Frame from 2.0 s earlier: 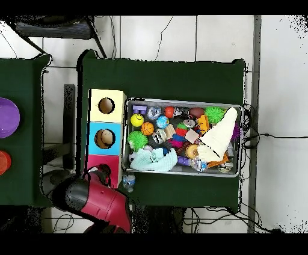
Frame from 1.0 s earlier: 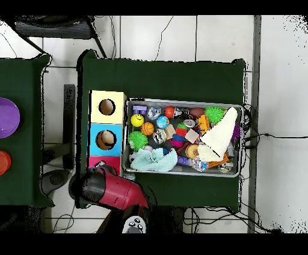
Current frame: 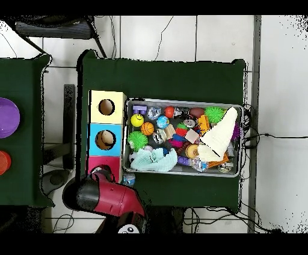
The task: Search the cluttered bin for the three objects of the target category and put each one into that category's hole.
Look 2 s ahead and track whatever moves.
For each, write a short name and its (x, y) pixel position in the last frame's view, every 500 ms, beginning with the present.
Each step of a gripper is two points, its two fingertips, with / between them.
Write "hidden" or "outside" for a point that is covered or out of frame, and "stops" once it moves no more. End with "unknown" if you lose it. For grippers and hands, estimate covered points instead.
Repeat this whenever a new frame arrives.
robot gripper: (103, 168)/(108, 176) (103, 168)/(108, 176) (99, 174)/(104, 180) (99, 174)/(104, 180) (100, 165)/(107, 173)

